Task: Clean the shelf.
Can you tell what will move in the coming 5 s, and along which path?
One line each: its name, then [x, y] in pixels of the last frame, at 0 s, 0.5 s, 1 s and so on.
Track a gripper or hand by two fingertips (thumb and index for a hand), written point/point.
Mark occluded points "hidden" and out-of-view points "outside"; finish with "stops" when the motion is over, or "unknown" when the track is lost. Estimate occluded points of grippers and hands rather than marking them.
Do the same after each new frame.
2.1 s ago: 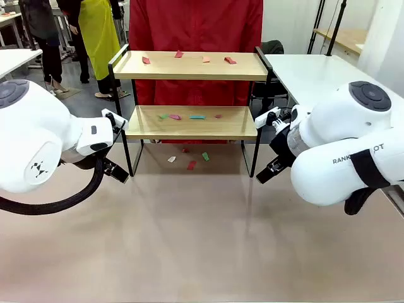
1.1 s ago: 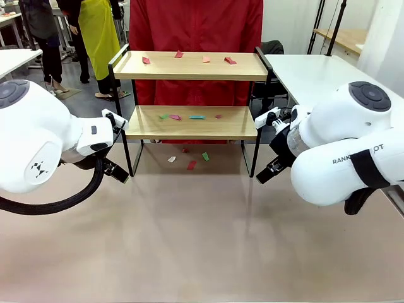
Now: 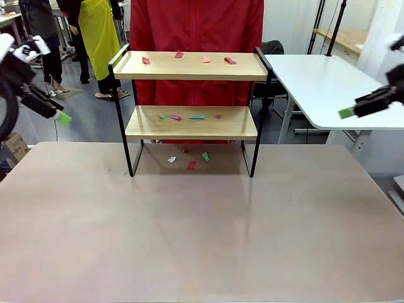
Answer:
robot's left gripper: [71, 123]/[65, 112] [52, 130]/[56, 116] [53, 132]/[57, 119] [54, 122]/[57, 112] [49, 121]/[54, 111] [45, 123]/[53, 113] [43, 121]/[51, 111] [34, 115]/[44, 103] stops
robot's right gripper: [354, 106]/[338, 115] [379, 120]/[370, 133] [376, 121]/[367, 133] [380, 115]/[373, 126] [377, 118]/[373, 129] [379, 115]/[376, 126] [380, 116]/[378, 126] [383, 110]/[381, 121] stops

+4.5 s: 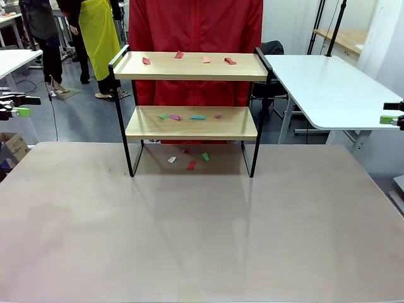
turquoise microfiber duster: hidden hidden hidden [107, 66] [104, 68] [103, 71] [102, 71] [101, 69] [101, 69] [99, 70] [98, 71]
human hand on the left: outside outside outside [95, 69]/[86, 75] [91, 73]/[84, 79] [90, 77]/[83, 83] [89, 78]/[82, 84] [88, 76]/[81, 82] [87, 76]/[80, 82] [86, 78]/[79, 84] [84, 79]/[78, 86]
robot's left gripper: [32, 113]/[42, 102] [32, 113]/[42, 102] [32, 113]/[42, 102] [32, 113]/[42, 102] [32, 113]/[42, 102] [15, 84]/[23, 79] [1, 42]/outside [24, 29]/[7, 30] [74, 54]/[46, 52] [79, 61]/[51, 58] [84, 76]/[54, 69]

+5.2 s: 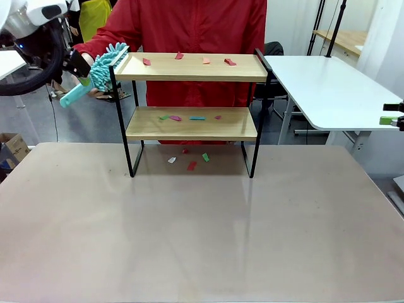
turquoise microfiber duster: [98, 72] [98, 73] [98, 73] [98, 73] [98, 73] [96, 75] [94, 77] [93, 79] [78, 79] [59, 83] [57, 113]
human hand on the left: [84, 80]/[78, 86] [84, 80]/[79, 87] [85, 80]/[80, 88] [85, 80]/[79, 87] [86, 81]/[78, 87] [82, 76]/[73, 80] outside outside outside outside outside
robot's left gripper: [86, 84]/[56, 75] [90, 97]/[60, 90] [92, 100]/[62, 95] [86, 103]/[73, 100] [79, 100]/[73, 99] [77, 100]/[73, 99] [77, 102]/[73, 101] [77, 102]/[73, 101] [43, 93]/[39, 91] outside outside

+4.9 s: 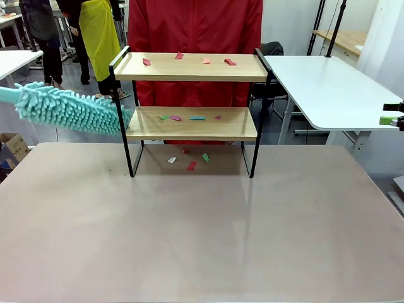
turquoise microfiber duster: [58, 107] [53, 138] [47, 168] [48, 171] [48, 174] [48, 175] [48, 175] [48, 175] [67, 175] [98, 176] [132, 178]
robot's left gripper: outside outside outside outside outside outside outside outside outside outside [36, 165]/[39, 162]

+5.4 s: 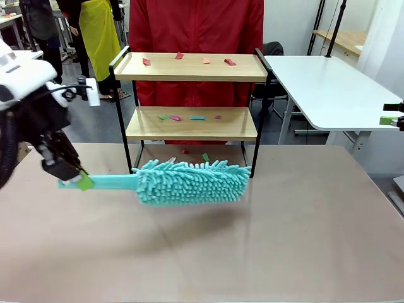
turquoise microfiber duster: [167, 183] [193, 180] [202, 175] [211, 170] [198, 176] [204, 172] [212, 172] [217, 169] [223, 168] [229, 168] [225, 170]
robot's left gripper: [87, 185]/[87, 182] [130, 190]/[129, 188] [147, 190]/[144, 187] [163, 188]/[160, 186] [168, 196]/[164, 194] [180, 193]/[175, 191] [200, 192]/[196, 191] [220, 187]/[215, 187] [226, 181]/[221, 181] [234, 195]/[229, 195] [237, 198]/[233, 198]

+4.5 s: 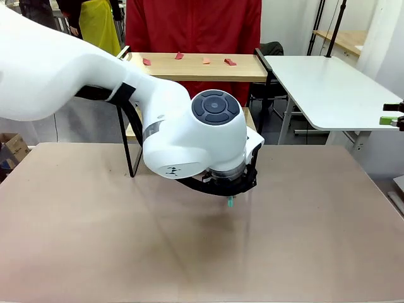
turquoise microfiber duster: [229, 168] [225, 170] [221, 172] [210, 172] [190, 170] [168, 168] [150, 165] [147, 163] [154, 162] [163, 160] [197, 164]
robot's left gripper: [234, 195]/[229, 195] [237, 198]/[233, 198] [234, 201]/[230, 201] [214, 202]/[210, 203] [191, 200]/[186, 200] [166, 197]/[162, 197] [137, 194]/[132, 194] [132, 191]/[128, 191] [143, 183]/[138, 183] [149, 182]/[145, 181] [178, 191]/[174, 190]

